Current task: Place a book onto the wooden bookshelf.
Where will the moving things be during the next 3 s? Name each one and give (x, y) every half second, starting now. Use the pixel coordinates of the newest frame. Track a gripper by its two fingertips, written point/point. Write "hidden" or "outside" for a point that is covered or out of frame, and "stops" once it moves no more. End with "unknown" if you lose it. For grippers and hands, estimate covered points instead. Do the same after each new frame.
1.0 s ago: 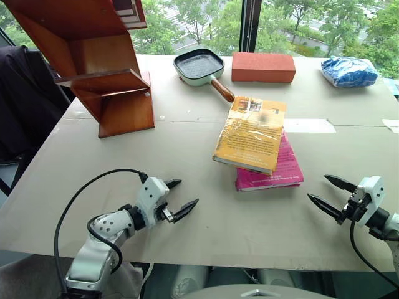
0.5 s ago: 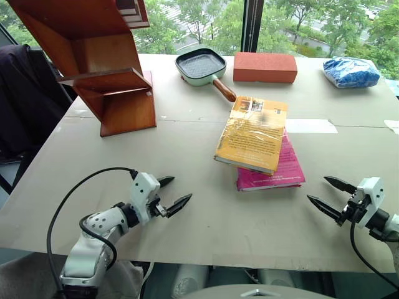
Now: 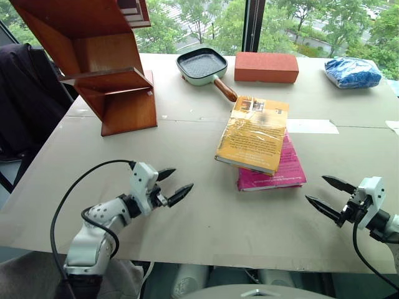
yellow book: (251, 134) (251, 134) (251, 126) (251, 116) (238, 22) (136, 21) (113, 44)
left gripper: (176, 169)/(194, 183) (208, 137)/(213, 138) (219, 136)/(225, 135) (227, 136)/(233, 135) (200, 37)/(203, 27) (108, 27)/(106, 17) (91, 49)/(87, 41)
right gripper: (322, 176)/(305, 196) (329, 158)/(314, 188) (333, 151)/(315, 181) (337, 145)/(317, 174) (322, 112)/(304, 142) (312, 77)/(302, 109) (311, 76)/(302, 108)

